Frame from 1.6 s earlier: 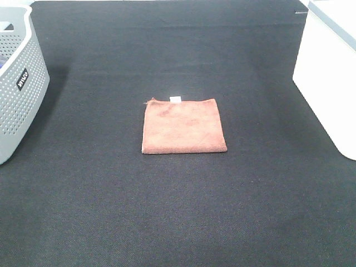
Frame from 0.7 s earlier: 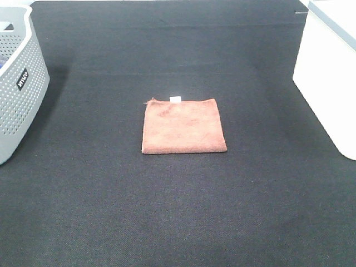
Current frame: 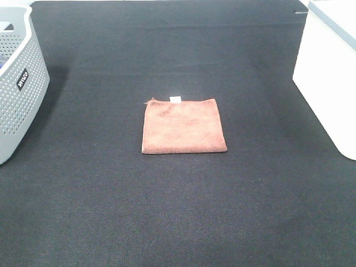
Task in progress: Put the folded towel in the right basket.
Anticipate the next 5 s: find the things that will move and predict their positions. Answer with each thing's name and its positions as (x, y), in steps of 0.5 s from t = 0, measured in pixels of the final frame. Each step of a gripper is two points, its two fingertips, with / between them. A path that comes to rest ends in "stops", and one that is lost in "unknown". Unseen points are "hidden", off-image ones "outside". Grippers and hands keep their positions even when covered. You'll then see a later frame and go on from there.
black robot gripper: outside outside outside outside outside outside outside (320, 7)/(354, 5) (281, 39)/(315, 37) (229, 85)/(261, 86) (216, 105)/(245, 107)

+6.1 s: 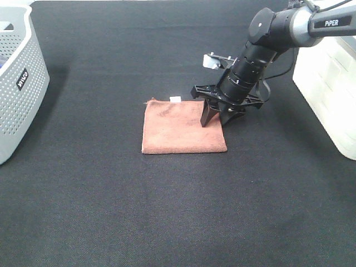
folded orange towel: (184, 127) (184, 127) (205, 106) (253, 53) (327, 24) hidden hidden hidden hidden hidden hidden
black robot gripper: (203, 126)/(224, 123) (207, 128)/(213, 126) (219, 91)/(222, 90) (262, 26)/(265, 25) outside outside outside outside outside outside outside

